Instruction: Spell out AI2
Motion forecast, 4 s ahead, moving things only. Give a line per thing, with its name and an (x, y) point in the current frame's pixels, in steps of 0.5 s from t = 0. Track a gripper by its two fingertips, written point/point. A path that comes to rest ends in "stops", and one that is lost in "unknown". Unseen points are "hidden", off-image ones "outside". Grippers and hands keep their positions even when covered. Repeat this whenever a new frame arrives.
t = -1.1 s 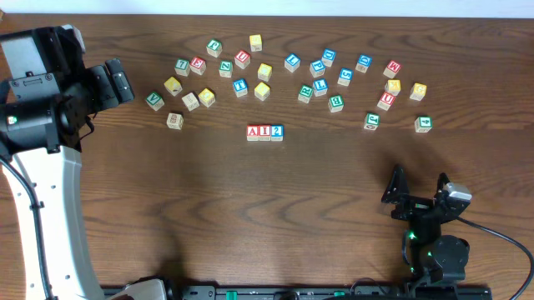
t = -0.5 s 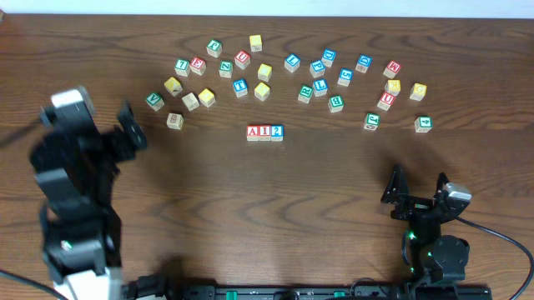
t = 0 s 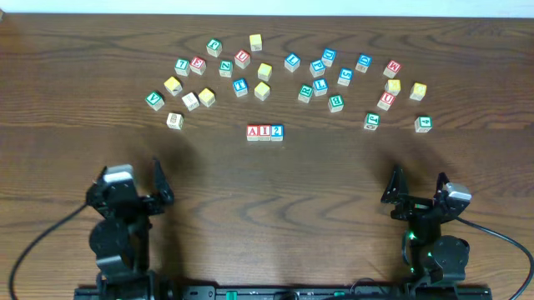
robot's left gripper: (107, 167)/(154, 160) (115, 175)/(162, 170) stops

